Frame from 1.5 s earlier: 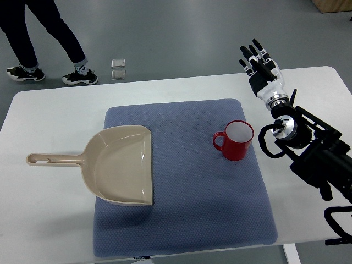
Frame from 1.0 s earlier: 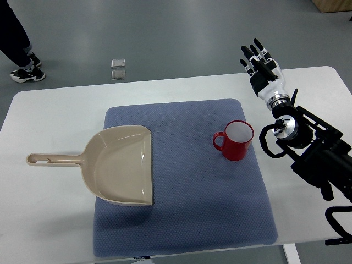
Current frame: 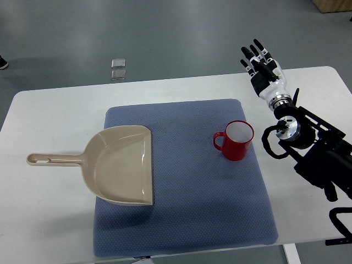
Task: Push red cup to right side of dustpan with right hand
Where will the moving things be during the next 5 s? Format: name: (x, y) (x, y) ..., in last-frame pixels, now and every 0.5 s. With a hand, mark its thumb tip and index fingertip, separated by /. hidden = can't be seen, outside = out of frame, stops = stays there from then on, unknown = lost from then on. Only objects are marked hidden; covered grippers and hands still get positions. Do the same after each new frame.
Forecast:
red cup: (235, 141) (235, 141) (235, 141) (235, 141) (235, 141) (235, 141) (235, 141) (235, 141) (234, 141) (231, 141) (227, 142)
black and white robot hand: (252, 60)/(255, 40) (253, 81)/(256, 57) (254, 101)/(256, 74) (251, 119)/(252, 88) (243, 132)/(243, 99) (237, 141)/(235, 108) (236, 144)/(234, 109) (233, 147)/(231, 112) (228, 149)/(227, 115) (220, 151)/(221, 117) (214, 147)/(217, 114)

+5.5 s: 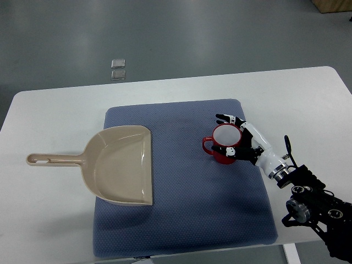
red cup: (224, 144) (217, 146) (208, 150) (193, 152) (188, 155) (186, 155) (187, 156) (188, 156) (185, 159) (179, 164) (171, 169)
black and white robot hand: (212, 147)/(216, 116) (205, 149)/(210, 118) (196, 152)/(201, 122) (183, 152)/(189, 121) (180, 156)/(184, 124) (178, 156)/(183, 125) (177, 155)/(181, 123) (178, 152)/(182, 124) (176, 156)/(179, 129) (170, 164)/(172, 135) (164, 171)/(164, 141)

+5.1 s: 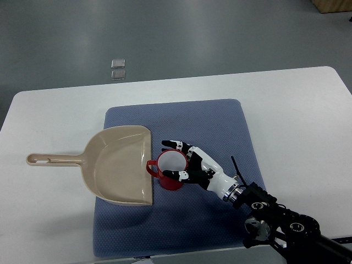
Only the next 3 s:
red cup: (169, 170) (163, 175) stops
black and white robot hand: (163, 173)/(162, 142) (158, 179)/(155, 148) (156, 178)/(153, 145) (158, 172)/(156, 140) (169, 149)/(169, 119) (200, 105)/(202, 80) (244, 67)/(244, 47)

